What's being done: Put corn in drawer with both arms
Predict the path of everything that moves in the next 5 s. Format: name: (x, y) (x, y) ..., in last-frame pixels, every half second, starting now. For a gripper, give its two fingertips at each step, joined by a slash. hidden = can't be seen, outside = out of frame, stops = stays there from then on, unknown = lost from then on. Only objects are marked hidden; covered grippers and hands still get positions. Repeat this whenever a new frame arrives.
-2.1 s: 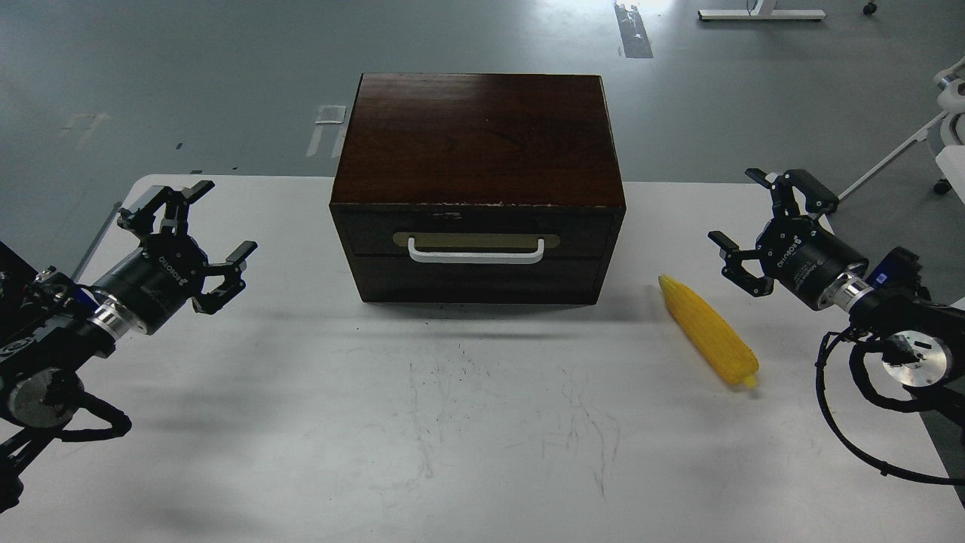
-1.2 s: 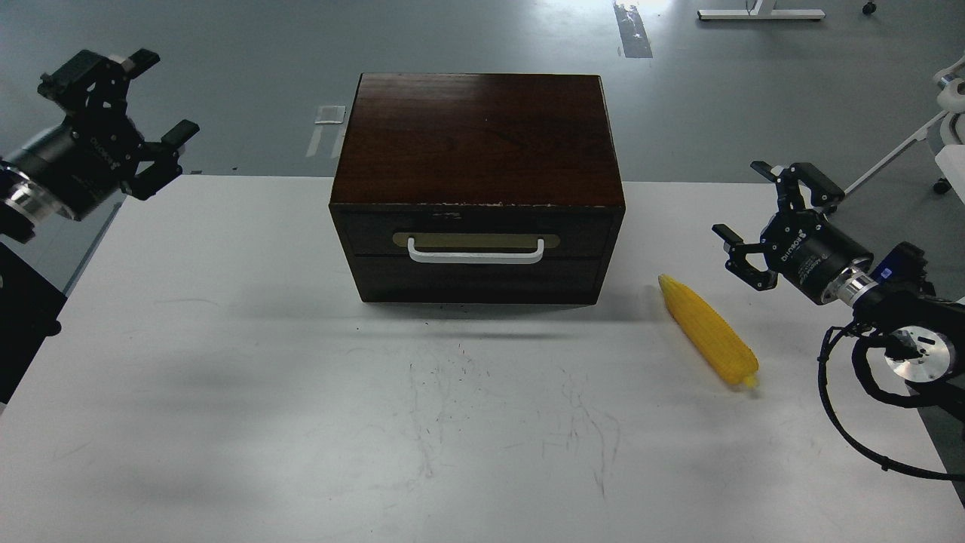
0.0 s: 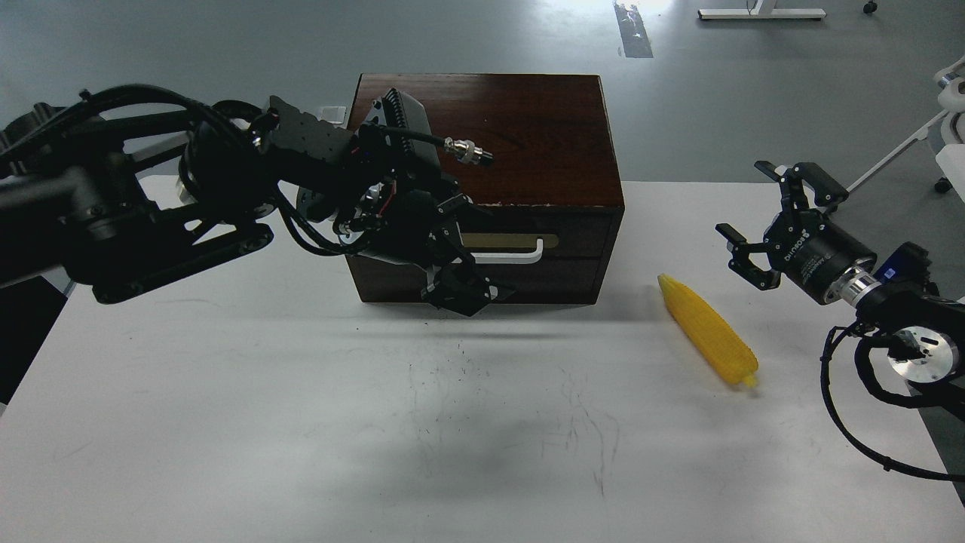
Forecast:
dark wooden drawer with white handle: (477, 237) (477, 237) (477, 237) (477, 237) (477, 237) (477, 240) (477, 265) stops
robot's left gripper: (509, 293)/(489, 227) (502, 301)/(483, 238) (485, 307)/(469, 245) (487, 311)/(472, 249) (484, 312)/(468, 251) (487, 326)/(473, 264) (504, 375)/(496, 306) (496, 395)/(490, 323) (470, 121)/(445, 144) (184, 99)/(217, 166) (175, 157)/(219, 214)
robot's right gripper: (761, 166)/(723, 223) (770, 165)/(732, 222) (771, 165)/(733, 223) (770, 169)/(732, 226) (771, 170)/(732, 227) (773, 169)/(735, 226) (778, 170)/(739, 227) (780, 170)/(742, 227) (790, 169)/(751, 226) (786, 180)/(754, 238) (744, 212)/(763, 252)

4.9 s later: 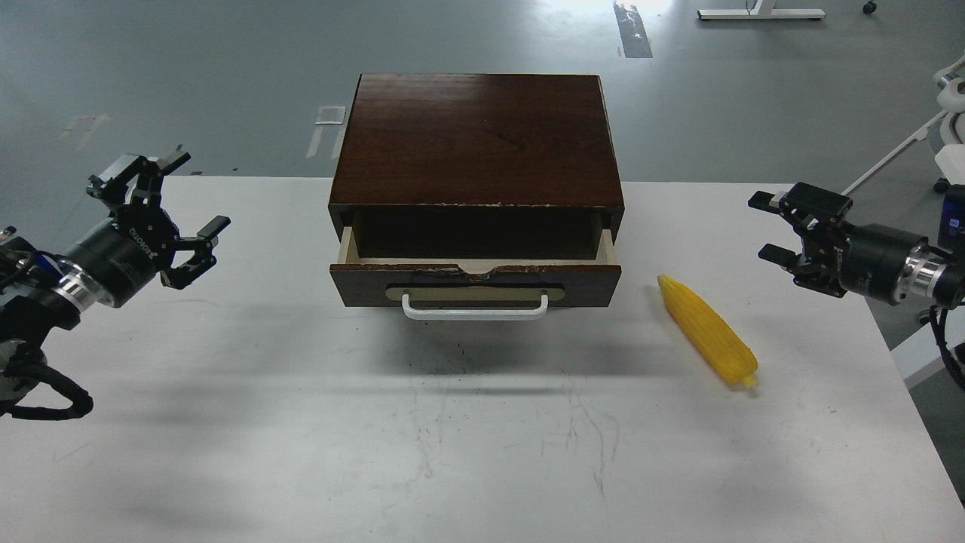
yellow corn cob: (709, 330) (709, 330) (709, 330) (713, 329) (750, 132) (541, 109) (455, 203) (462, 226) (464, 229) (464, 228) hidden
robot's left gripper: (175, 151)/(217, 209) (173, 161)/(217, 217) (171, 160)/(215, 216) (167, 159)/(211, 216) (163, 154)/(209, 211) (162, 147)/(208, 204) stops
robot's right gripper: (753, 200)/(761, 248) (714, 284)/(757, 282) (694, 332)/(727, 321) (717, 336)/(717, 336) (753, 141)/(754, 140) (527, 135)/(528, 133) (485, 223)/(486, 220) (488, 253)/(491, 221) (486, 260)/(491, 220) (483, 266)/(488, 213) (456, 138)/(495, 88)

